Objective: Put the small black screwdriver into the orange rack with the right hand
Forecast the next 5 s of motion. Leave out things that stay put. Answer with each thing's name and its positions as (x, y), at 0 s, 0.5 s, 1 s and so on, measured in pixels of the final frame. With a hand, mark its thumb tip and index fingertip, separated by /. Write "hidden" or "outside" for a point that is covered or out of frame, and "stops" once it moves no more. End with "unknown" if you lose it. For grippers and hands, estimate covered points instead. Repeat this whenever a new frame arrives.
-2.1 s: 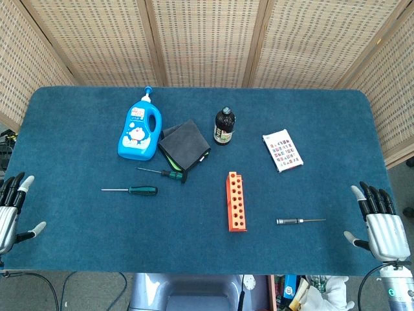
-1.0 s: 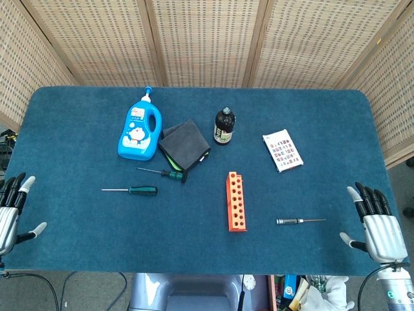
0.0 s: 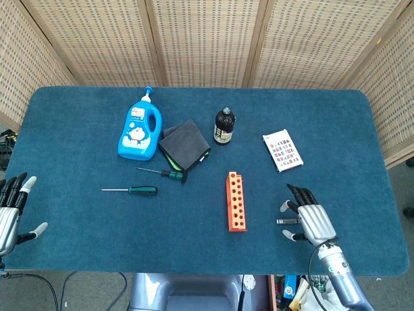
small black screwdriver: (297, 221) (297, 221) (297, 221) (297, 221) (297, 221) (297, 221) (298, 223) (295, 213) (282, 190) (270, 180) (255, 187)
right hand: (283, 231)/(281, 210) (283, 229)/(281, 213) (284, 227)/(282, 214) (285, 228)/(283, 215) (284, 226)/(284, 216) (283, 227)/(282, 217) (283, 226)/(284, 218) (283, 215)/(284, 208) (279, 191)/(283, 183) (271, 181)/(275, 172) (255, 187)/(259, 178)

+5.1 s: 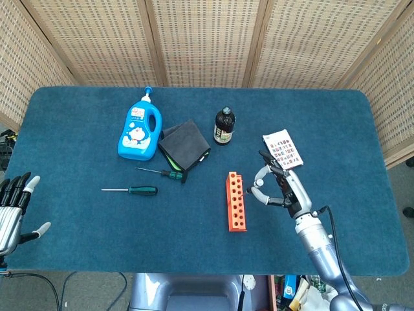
small black screwdriver: (252, 188) (246, 191) (242, 190) (242, 188) (243, 187) (243, 190) (242, 193) (239, 194) (238, 195) stops
right hand: (252, 189)/(256, 179) (246, 191)/(249, 182) (242, 190)/(246, 180) (243, 187)/(247, 177) (243, 186)/(247, 177) (244, 189)/(247, 180) (241, 193)/(245, 184) (239, 193)/(242, 184) (238, 195)/(241, 186) stops

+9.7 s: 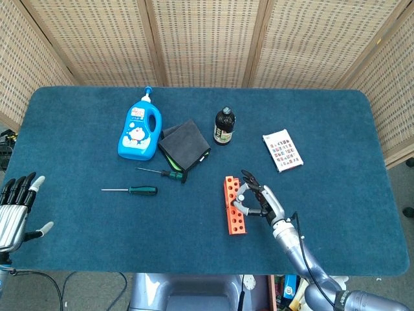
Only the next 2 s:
right hand: (235, 203)/(238, 194) (234, 206)/(235, 191) (236, 206)/(235, 187) (263, 196)/(265, 168) (315, 207)/(322, 168)

